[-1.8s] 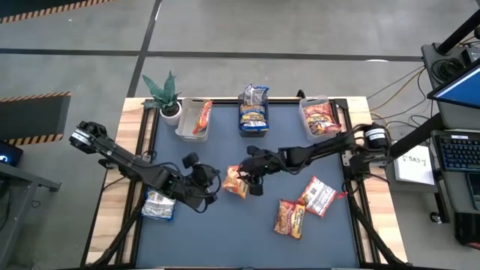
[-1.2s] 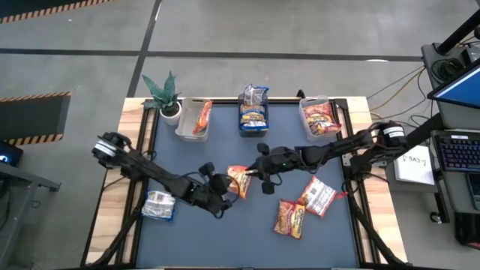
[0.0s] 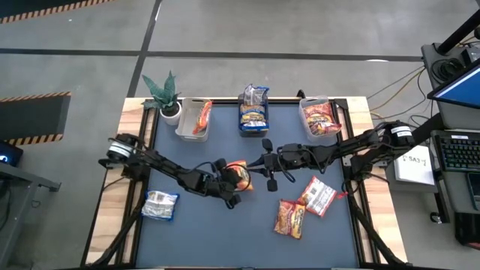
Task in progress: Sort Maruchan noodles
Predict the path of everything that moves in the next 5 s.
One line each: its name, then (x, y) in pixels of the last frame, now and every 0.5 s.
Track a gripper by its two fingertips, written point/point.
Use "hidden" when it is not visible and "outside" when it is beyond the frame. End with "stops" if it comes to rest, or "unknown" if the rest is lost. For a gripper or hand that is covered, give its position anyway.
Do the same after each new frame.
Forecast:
orange noodle packet: (239, 176) (222, 173) stops
robot's left gripper: (239, 179)/(239, 179) (223, 176)/(223, 176) (221, 187)/(221, 187) (212, 180)/(212, 180) (208, 175)/(208, 175) (207, 174)/(210, 176) (206, 170)/(212, 175) (206, 171)/(212, 174) (206, 171)/(212, 174) (202, 172)/(211, 174) (207, 174)/(217, 177)
robot's right gripper: (247, 170)/(247, 168) (247, 170)/(247, 168) (251, 161)/(251, 160) (250, 163)/(251, 160) (242, 163)/(243, 158) (231, 163)/(231, 162) (223, 168)/(223, 168) (223, 176)/(223, 176) (228, 177)/(228, 177) stops

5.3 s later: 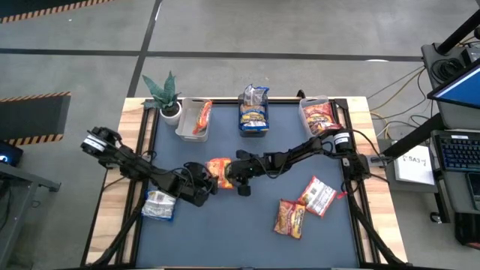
robot's left gripper: (209, 174)/(218, 177) (212, 174)/(218, 177) (213, 175)/(218, 177) (213, 170)/(217, 173) (209, 164)/(211, 166) (209, 165)/(212, 167) (207, 164)/(213, 168) (203, 166)/(212, 169) (202, 165)/(211, 167) (208, 164)/(216, 167) (214, 167)/(222, 171)
robot's right gripper: (228, 176)/(228, 176) (227, 176)/(227, 176) (227, 177)/(227, 172) (233, 167)/(233, 162) (243, 165)/(243, 160) (229, 171)/(229, 170) (227, 175)/(227, 175) stops

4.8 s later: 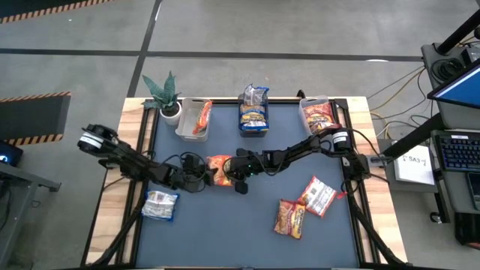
orange noodle packet: (220, 171) (221, 171) (222, 172) (223, 171) (217, 159) (201, 136) (181, 111) (191, 113) stops
robot's left gripper: (210, 166)/(217, 169) (218, 168)/(224, 171) (219, 169)/(224, 172) (221, 168)/(225, 172) (217, 159)/(221, 163) (193, 124)/(199, 128) (178, 110)/(186, 113) (185, 110)/(192, 114) (187, 111)/(193, 114) (187, 110)/(196, 114) (195, 108)/(204, 113)
robot's right gripper: (229, 176)/(229, 176) (229, 176)/(229, 176) (230, 176)/(230, 172) (235, 167)/(235, 163) (243, 160)/(244, 156) stops

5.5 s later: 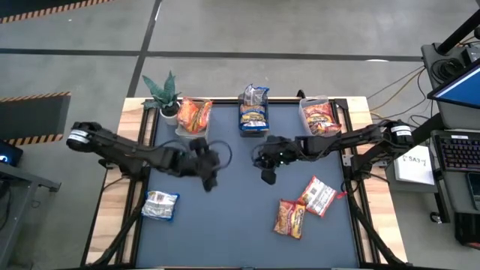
blue and white noodle packet: (160, 205) (160, 205) (160, 205) (160, 205) (159, 205) (158, 206) (167, 202) (202, 184) (220, 183) (224, 192) (232, 198)
robot's left gripper: (218, 152)/(222, 164) (216, 155)/(220, 166) (217, 151)/(221, 163) (193, 180)/(198, 190) (173, 196)/(179, 203) (171, 196)/(177, 203) (180, 197)/(180, 197) (220, 186)/(220, 186) (223, 183)/(223, 183) (227, 193)/(227, 193) (238, 200)/(238, 200)
robot's right gripper: (253, 165)/(254, 162) (285, 188)/(287, 186) (325, 201)/(325, 201) (320, 201)/(320, 201) (294, 198)/(294, 198) (290, 193)/(290, 193) (286, 193)/(286, 193) (269, 196)/(269, 196) (252, 190)/(251, 188) (240, 194)/(237, 184) (234, 204)/(229, 193)

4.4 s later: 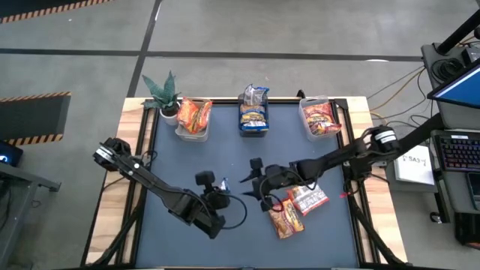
blue and white noodle packet: (223, 191) (230, 197) (233, 198) (234, 196) (235, 180) (247, 127) (252, 106) stops
robot's left gripper: (226, 190)/(226, 190) (236, 198)/(236, 198) (239, 200)/(239, 200) (235, 192)/(236, 201) (218, 167)/(221, 180) (205, 156)/(211, 168) (212, 164)/(219, 176) (212, 163)/(219, 176) (212, 163)/(219, 176) (212, 163)/(219, 175) (211, 159)/(218, 172)
robot's right gripper: (242, 192)/(240, 183) (236, 202)/(231, 191) (234, 207)/(230, 201) (235, 207)/(232, 201) (238, 187)/(237, 182) (249, 130)/(250, 125) (255, 105)/(257, 101) (250, 106)/(253, 102) (251, 105)/(255, 98) (252, 102)/(256, 96) (254, 102)/(258, 95)

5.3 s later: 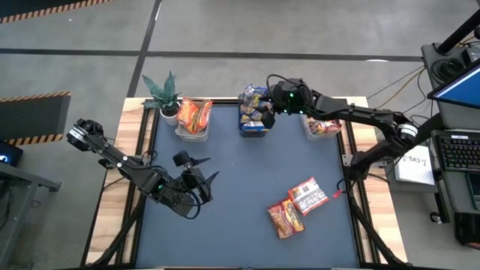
orange and white noodle packet: (308, 197) (308, 197) (308, 197) (308, 197) (308, 197) (309, 196) (297, 191) (253, 183) (224, 180) stops
robot's right gripper: (254, 107)/(258, 99) (263, 157)/(265, 150) (285, 193)/(290, 187) (286, 200)/(289, 192) (292, 200)/(291, 190) (292, 195)/(291, 190) (286, 186)/(286, 186) (244, 172)/(244, 172) (240, 169)/(240, 169) stops

